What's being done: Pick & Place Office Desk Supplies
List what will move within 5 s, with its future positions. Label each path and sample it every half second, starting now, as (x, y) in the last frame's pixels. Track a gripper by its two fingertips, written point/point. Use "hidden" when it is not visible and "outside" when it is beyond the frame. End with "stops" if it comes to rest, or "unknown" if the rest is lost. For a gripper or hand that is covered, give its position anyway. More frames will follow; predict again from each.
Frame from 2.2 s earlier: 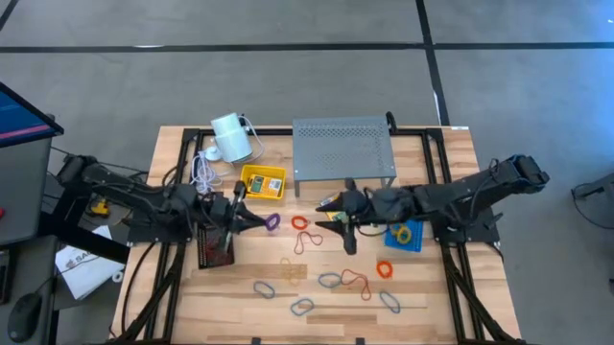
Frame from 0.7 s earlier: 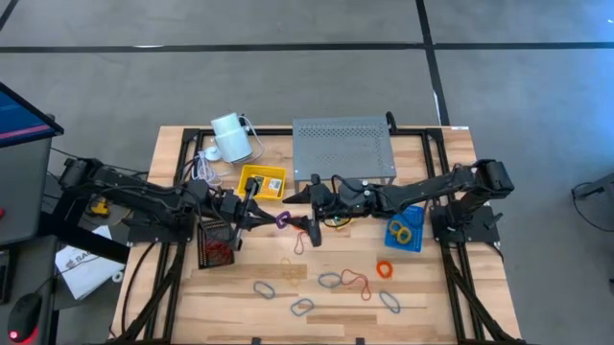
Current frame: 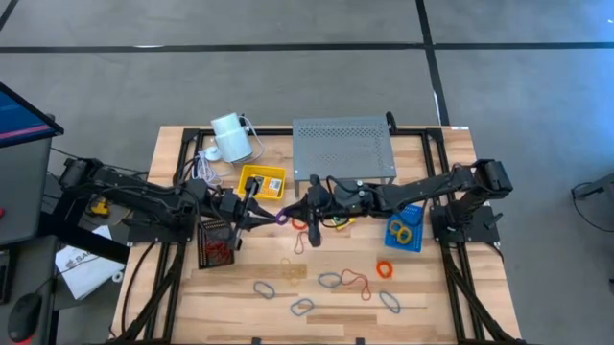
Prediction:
purple hair tie: (282, 217) (297, 213) (350, 196) (381, 216) (404, 231) (400, 230) hidden hidden hidden (400, 235) (401, 235)
robot's right gripper: (282, 213)/(282, 212) (287, 208)/(287, 208) (349, 189)/(349, 189) (401, 203)/(401, 203) (408, 224)/(408, 224) (406, 224)/(407, 224) (403, 229)/(405, 227) (398, 227)/(410, 219) (373, 243)/(379, 234) (378, 269)/(385, 259) (379, 276)/(387, 267)

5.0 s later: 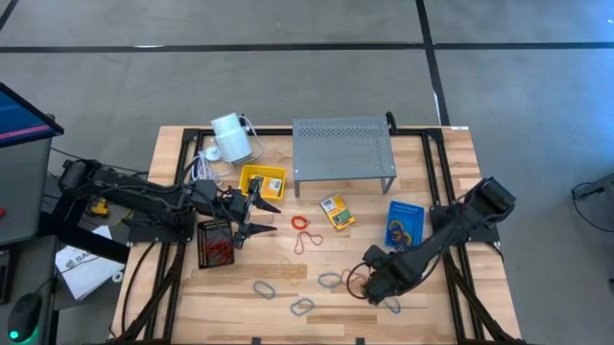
robot's right gripper: (379, 276)/(387, 267) (380, 276)/(387, 267) (382, 274)/(383, 273) (382, 274)/(382, 274) (378, 260)/(378, 260) (397, 236)/(397, 236) (403, 220)/(403, 220) (404, 217)/(404, 217) (404, 222)/(404, 222) (402, 226)/(402, 226) (402, 228)/(402, 228)

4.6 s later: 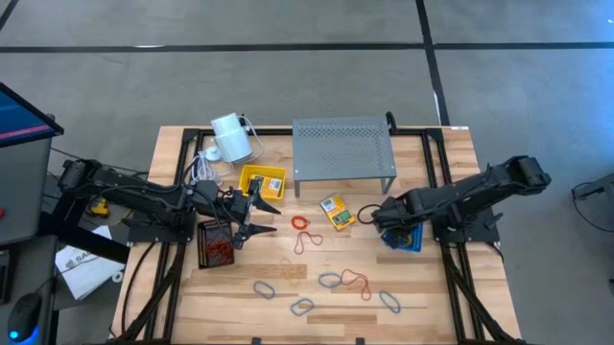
robot's right gripper: (403, 226)/(403, 226) (402, 228)/(402, 228) (402, 231)/(409, 223) (392, 240)/(401, 229) (394, 270)/(404, 263) (387, 298)/(397, 291) (388, 300)/(397, 293) (388, 299)/(396, 293) (392, 296)/(392, 296) (390, 294)/(390, 294) (376, 272)/(376, 272)

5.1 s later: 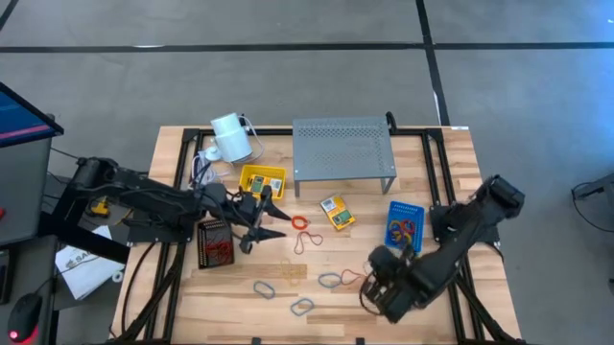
blue rubber band: hidden (328, 208) (312, 203) (302, 202) (298, 202) (297, 205) (297, 210) (292, 210) (283, 217) (259, 226) (230, 239)
robot's left gripper: (292, 220)/(286, 235) (298, 207)/(294, 222) (298, 183)/(298, 195) (298, 193)/(296, 205) (298, 196)/(295, 209) (297, 201)/(296, 204) (296, 207)/(296, 207) (293, 208)/(293, 208) (282, 214)/(282, 214) (259, 218)/(259, 218) (224, 236)/(224, 236)
robot's right gripper: (374, 265)/(374, 265) (341, 210)/(341, 210) (309, 195)/(309, 195) (297, 195)/(297, 195) (296, 197)/(296, 197) (294, 200)/(294, 200) (294, 204)/(294, 203) (293, 209)/(293, 194) (292, 200)/(293, 186) stops

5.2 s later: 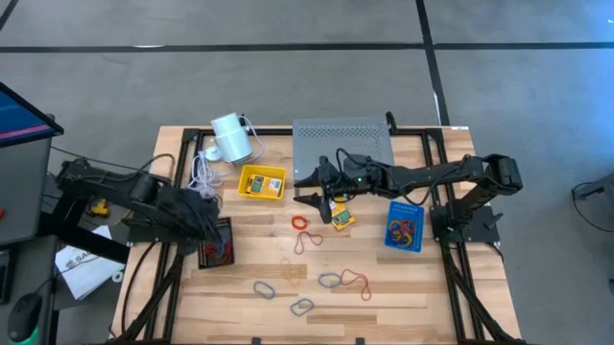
robot's left gripper: (223, 243)/(223, 243) (220, 246)/(220, 246) (220, 246)/(220, 246) (220, 246)/(220, 246) (220, 243)/(220, 249) (217, 239)/(217, 252) (239, 237)/(236, 250) (274, 189)/(274, 203) (286, 189)/(285, 201) stops
robot's right gripper: (294, 199)/(294, 187) (295, 200)/(296, 189) (295, 201)/(296, 189) (295, 201)/(296, 189) (295, 201)/(296, 189) (295, 201)/(296, 189) (309, 208)/(310, 196) (336, 211)/(338, 201) (343, 219)/(344, 211) (350, 223)/(348, 215) (350, 234)/(350, 227)

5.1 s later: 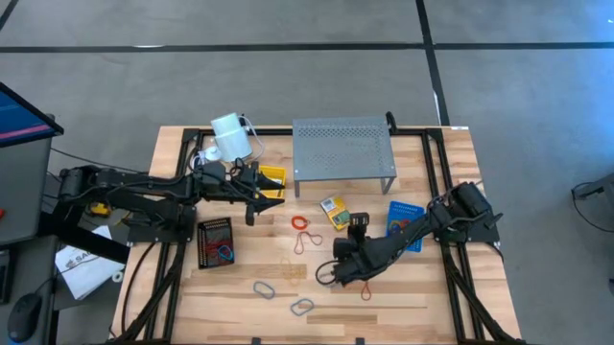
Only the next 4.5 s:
yellow card packet: (337, 212) (337, 212) (337, 212) (337, 212) (335, 213) (333, 214) (324, 217) (312, 218) (301, 218) (295, 211)
robot's left gripper: (286, 188)/(285, 200) (286, 188)/(285, 200) (286, 188)/(285, 200) (286, 188)/(285, 201) (286, 188)/(285, 201) (286, 188)/(285, 201) (286, 189)/(285, 203) (284, 199)/(283, 214) (284, 200)/(283, 218) (285, 199)/(284, 219)
robot's right gripper: (349, 234)/(350, 227) (350, 236)/(350, 228) (349, 229)/(350, 221) (345, 226)/(346, 218) (346, 225)/(346, 224) (343, 224)/(343, 224) (338, 221)/(338, 221) (330, 216)/(330, 216) (321, 210)/(321, 210) (315, 205)/(315, 205)

